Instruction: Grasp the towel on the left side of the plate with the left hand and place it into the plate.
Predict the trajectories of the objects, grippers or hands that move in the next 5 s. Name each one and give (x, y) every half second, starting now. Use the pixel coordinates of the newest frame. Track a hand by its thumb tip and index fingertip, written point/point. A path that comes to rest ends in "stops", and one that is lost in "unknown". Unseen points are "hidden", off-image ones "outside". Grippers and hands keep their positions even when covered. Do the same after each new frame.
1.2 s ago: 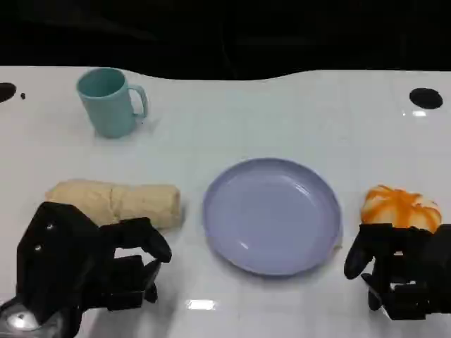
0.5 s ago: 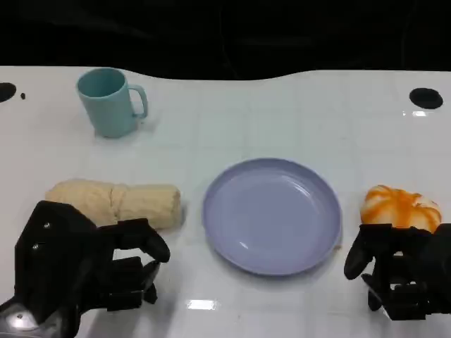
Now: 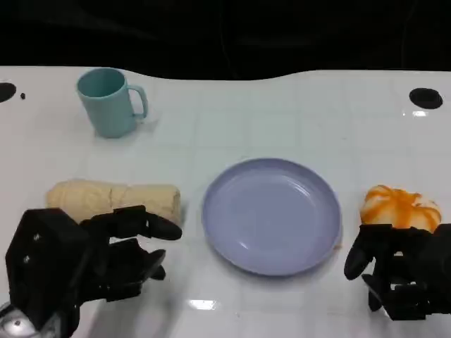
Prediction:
rolled beige towel: (113, 205) (113, 205) (113, 205) (113, 205) (111, 204) (113, 199) (134, 184) (188, 170) (241, 177) (264, 207) (270, 210)
left robot hand: (163, 252)/(179, 234) (151, 243)/(163, 199) (138, 235)/(148, 164) (136, 228)/(144, 160) (130, 223)/(140, 179) (132, 219)/(140, 178) (151, 208)/(158, 162) (198, 197)/(210, 149) (245, 203)/(263, 159) (252, 216)/(286, 162) (241, 203)/(278, 143)
right robot hand: (363, 275)/(350, 276) (361, 276)/(348, 277) (360, 277)/(346, 278) (358, 278)/(344, 279) (357, 279)/(343, 281) stops

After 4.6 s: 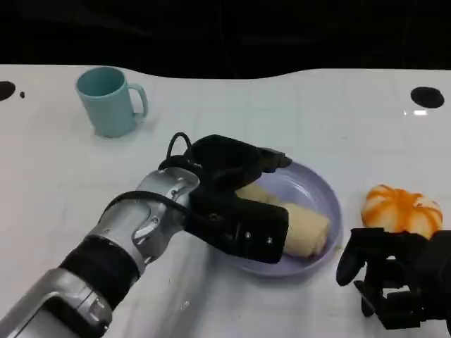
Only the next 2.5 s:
left robot hand: (252, 219)/(290, 162) (238, 199)/(275, 138) (214, 200)/(237, 164) (194, 218)/(212, 196) (174, 240)/(190, 229) (163, 254)/(177, 249)

